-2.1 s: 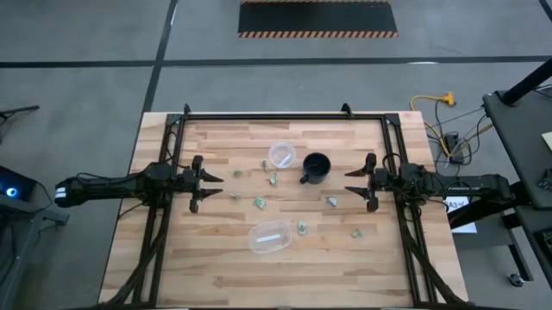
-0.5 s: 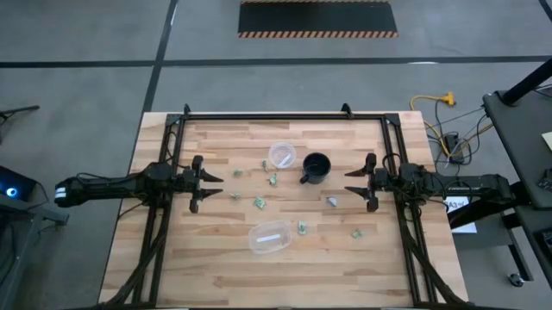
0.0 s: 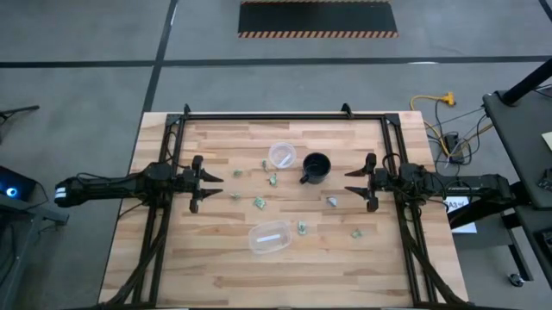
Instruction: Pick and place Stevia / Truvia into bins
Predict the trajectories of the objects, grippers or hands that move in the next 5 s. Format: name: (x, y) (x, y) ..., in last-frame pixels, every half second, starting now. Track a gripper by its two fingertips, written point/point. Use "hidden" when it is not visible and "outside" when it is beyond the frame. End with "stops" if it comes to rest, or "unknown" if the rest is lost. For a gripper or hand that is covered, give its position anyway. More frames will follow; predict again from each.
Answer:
robot's right gripper: (344, 186)/(344, 176) (344, 186)/(344, 176) (361, 171)/(361, 159) (390, 160)/(391, 147) (368, 176)/(366, 164) (351, 190)/(349, 179) (340, 200)/(339, 190) (337, 202)/(336, 192) (333, 204)/(333, 194) (330, 205)/(329, 196) (327, 205)/(326, 195)

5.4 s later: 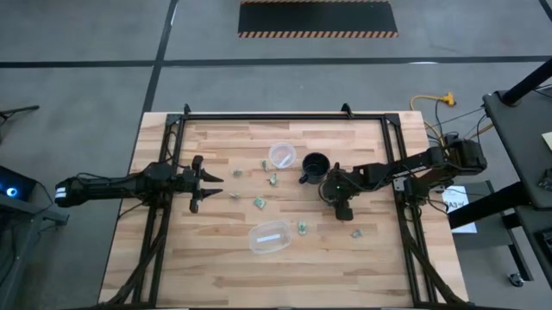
green and white sweetener packet: hidden hidden (317, 202) (310, 204) (299, 198) (279, 179) (275, 157) (279, 143) hidden hidden hidden
robot's right gripper: (328, 205)/(327, 199) (328, 203)/(328, 203) (316, 205)/(316, 205) (309, 205)/(309, 205) (298, 199)/(298, 199) (277, 178)/(277, 178) (275, 153)/(275, 153) (281, 142)/(281, 142) (281, 140)/(282, 138) (280, 142)/(284, 137) (280, 145)/(285, 138)

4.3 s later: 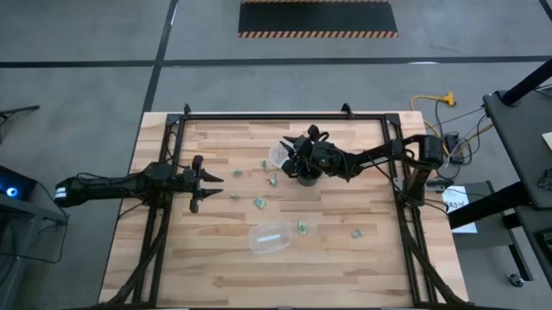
robot's right gripper: (281, 141)/(283, 138) (280, 143)/(285, 137) (277, 151)/(282, 142) (274, 174)/(275, 165) (291, 207)/(289, 199) (302, 226)/(299, 217) (300, 231)/(297, 223) (303, 231)/(300, 224) (301, 232)/(299, 225) stops

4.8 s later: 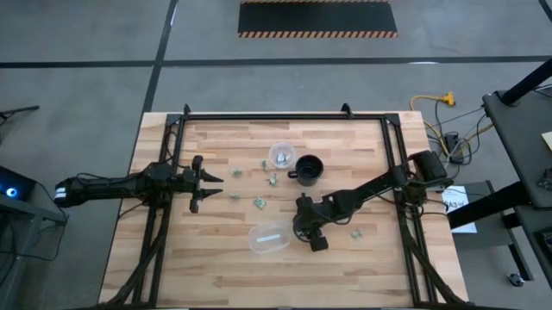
robot's right gripper: (301, 235)/(299, 228) (301, 231)/(301, 231) (291, 213)/(291, 213) (288, 195)/(288, 195) (282, 181)/(282, 181) (280, 153)/(280, 153) (279, 149)/(279, 149) (280, 147)/(281, 147) (281, 148)/(281, 147) (281, 150)/(282, 145) (282, 149)/(284, 143)

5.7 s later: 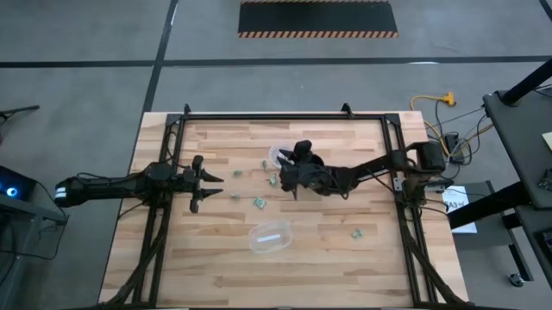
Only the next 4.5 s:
robot's right gripper: (279, 156)/(280, 150) (290, 164)/(291, 158) (320, 189)/(319, 183) (337, 208)/(336, 203) (356, 225)/(355, 221) (362, 233)/(361, 227) (361, 234)/(359, 226) (358, 239)/(357, 231) stops

